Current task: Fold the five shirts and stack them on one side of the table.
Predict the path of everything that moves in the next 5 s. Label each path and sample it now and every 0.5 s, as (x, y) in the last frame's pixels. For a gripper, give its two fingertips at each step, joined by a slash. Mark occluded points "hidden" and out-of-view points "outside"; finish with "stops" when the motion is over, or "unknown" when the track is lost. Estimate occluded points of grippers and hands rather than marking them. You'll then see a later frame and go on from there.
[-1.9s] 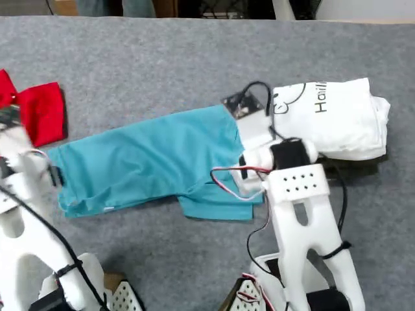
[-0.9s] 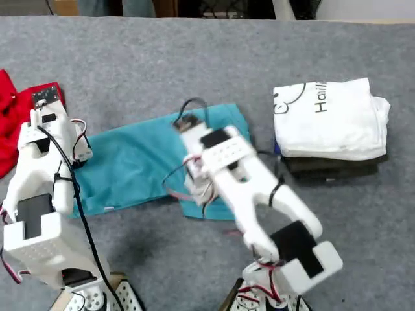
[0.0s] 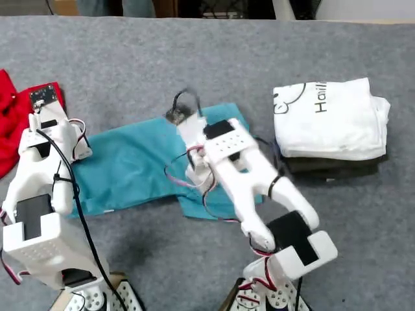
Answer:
left gripper: (75, 163)/(71, 165) (74, 162)/(70, 165) (74, 162)/(69, 165) (77, 152)/(64, 160) (78, 146)/(57, 162) (71, 172)/(58, 184) (70, 178)/(58, 188) stops
right gripper: (209, 187)/(215, 185) (227, 157)/(233, 155) (233, 129)/(240, 128) (227, 114)/(234, 111) (230, 131)/(238, 125) (237, 177)/(243, 167) (234, 194)/(240, 182) (229, 204)/(235, 191) (223, 214)/(230, 200) (221, 218)/(228, 204) (220, 220)/(226, 207)

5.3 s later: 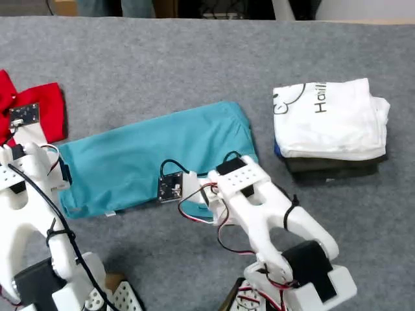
teal shirt: (165, 161) (165, 161) (165, 161) (165, 161) (164, 161) (160, 159) (156, 157) stops
left gripper: (70, 180)/(58, 189) (70, 180)/(58, 189) (70, 180)/(58, 189) (70, 180)/(58, 189) (70, 180)/(58, 189) (70, 180)/(58, 189) (70, 181)/(58, 190) (71, 183)/(54, 195) (72, 185)/(51, 200) (75, 187)/(57, 200) (74, 184)/(70, 186)
right gripper: (219, 222)/(226, 209) (219, 219)/(226, 206) (219, 217)/(227, 203) (220, 221)/(224, 212) (218, 210)/(222, 206) (213, 179)/(217, 175) (209, 145)/(213, 141) (214, 145)/(219, 138) (220, 146)/(225, 135) (220, 160)/(225, 149) (227, 152)/(233, 143)

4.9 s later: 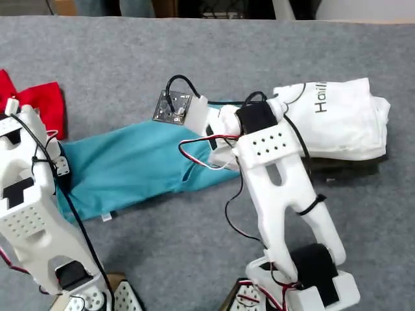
teal shirt: (155, 158) (167, 154) (189, 149) (199, 147) (200, 147) (200, 147) (200, 147) (200, 148) (202, 148) stops
left gripper: (69, 190)/(65, 193) (94, 156)/(90, 157) (176, 141)/(172, 142) (234, 133)/(224, 135) (198, 128)/(186, 131) (110, 123)/(101, 127) (104, 150)/(96, 154) (122, 156)/(115, 159) (136, 144)/(130, 146) (151, 131)/(146, 133) (156, 126)/(152, 128)
right gripper: (219, 163)/(224, 153) (259, 109)/(267, 102) (312, 96)/(320, 91) (333, 91)/(341, 87) (287, 100)/(297, 95) (209, 117)/(223, 110) (202, 133)/(211, 128) (220, 145)/(226, 142) (234, 154)/(240, 151) (249, 163)/(254, 160) (255, 156)/(261, 153)

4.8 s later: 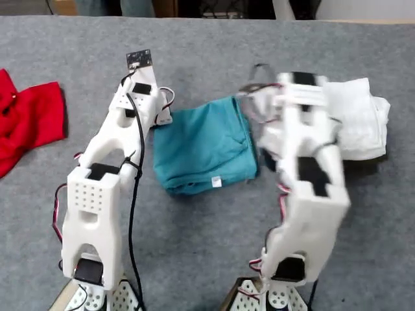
teal shirt: (205, 148) (205, 148) (205, 148) (205, 148) (207, 149) (207, 148) (206, 149) (205, 149) (234, 140) (284, 125) (319, 119)
left gripper: (156, 126)/(152, 128) (156, 126)/(152, 128) (156, 126)/(152, 128) (156, 126)/(152, 128) (156, 126)/(152, 128) (157, 126)/(152, 128) (128, 146)/(117, 153) (99, 166)/(82, 178) (78, 181)/(61, 193) (62, 193)/(51, 201) (49, 192)/(38, 202)
right gripper: (270, 170)/(276, 167) (231, 135)/(238, 132) (246, 155)/(252, 153) (280, 163)/(287, 161) (253, 171)/(259, 168) (244, 144)/(255, 139) (235, 155)/(254, 149) (225, 166)/(252, 158) (256, 156)/(280, 150) (314, 132)/(326, 130) (357, 122)/(363, 122)

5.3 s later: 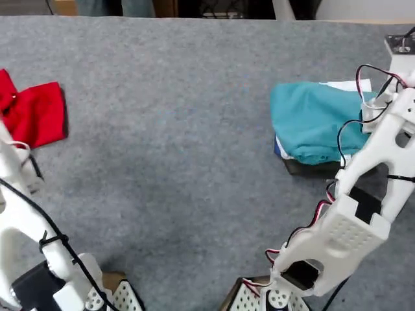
red shirt: (26, 120) (26, 120) (32, 119) (64, 127) (144, 163) (160, 180) (146, 165) (124, 138) (120, 125) (174, 159) (176, 168)
left gripper: (43, 179)/(27, 197) outside outside (76, 134)/(71, 137) (141, 160)/(131, 167) (61, 191)/(52, 202) (10, 211)/(3, 220) (13, 213)/(6, 219) (23, 208)/(17, 214) (72, 171)/(61, 185) (126, 120)/(113, 142)
right gripper: (370, 127)/(375, 128) (366, 113)/(385, 119) (361, 112)/(379, 117) (355, 111)/(372, 116) (300, 104)/(317, 107) (189, 156)/(206, 150) (137, 167)/(151, 157) (135, 123)/(144, 117) (151, 104)/(156, 101) (221, 174)/(226, 172) (236, 185)/(241, 182)

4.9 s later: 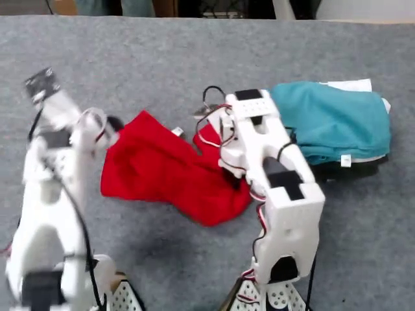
red shirt: (175, 168) (179, 168) (182, 169) (177, 162) (165, 146) (158, 152) (173, 163) (195, 178) (231, 198) stops
left gripper: (121, 122)/(109, 145) (144, 114)/(127, 131) (156, 112)/(140, 123) (136, 110)/(127, 113) (89, 89)/(86, 91) (52, 119)/(48, 121) (40, 165)/(36, 167) (56, 193)/(52, 196) outside outside outside
right gripper: (235, 185)/(240, 183) (239, 183)/(244, 180) (242, 181)/(247, 179) (247, 167)/(253, 164) (259, 131)/(268, 126) (181, 157)/(195, 148) (215, 170)/(220, 167) (263, 177)/(268, 176) (272, 157)/(289, 159) (226, 133)/(246, 131) (228, 132)/(243, 128)

